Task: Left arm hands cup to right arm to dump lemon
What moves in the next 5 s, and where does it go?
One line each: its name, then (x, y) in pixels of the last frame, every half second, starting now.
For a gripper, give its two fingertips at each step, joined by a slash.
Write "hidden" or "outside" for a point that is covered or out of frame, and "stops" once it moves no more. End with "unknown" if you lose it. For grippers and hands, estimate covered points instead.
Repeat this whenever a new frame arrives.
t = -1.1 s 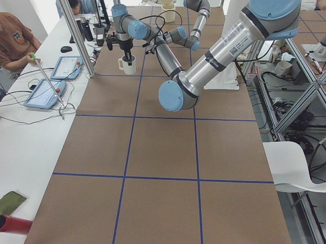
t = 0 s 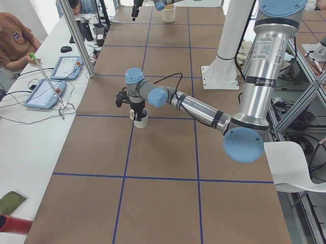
white mug: (140, 118) (144, 124) (148, 130) (153, 136) stops
robot's left gripper: (140, 121)/(140, 120) (147, 135)/(148, 134) (151, 139)/(151, 138) (153, 139)/(153, 139) (152, 142)/(153, 136) (144, 141)/(148, 127) (138, 154)/(142, 138) (139, 158)/(141, 142) (140, 160)/(142, 143) (139, 164)/(141, 147) (140, 165)/(141, 148)
robot's right gripper: (135, 23)/(134, 19) (152, 17)/(150, 12) (157, 17)/(155, 12) (157, 18)/(156, 13) (157, 18)/(156, 13) (158, 16)/(157, 11) (160, 10)/(160, 6) (161, 8)/(162, 4) (159, 7)/(161, 4) (159, 9)/(161, 5) (161, 10)/(162, 5)

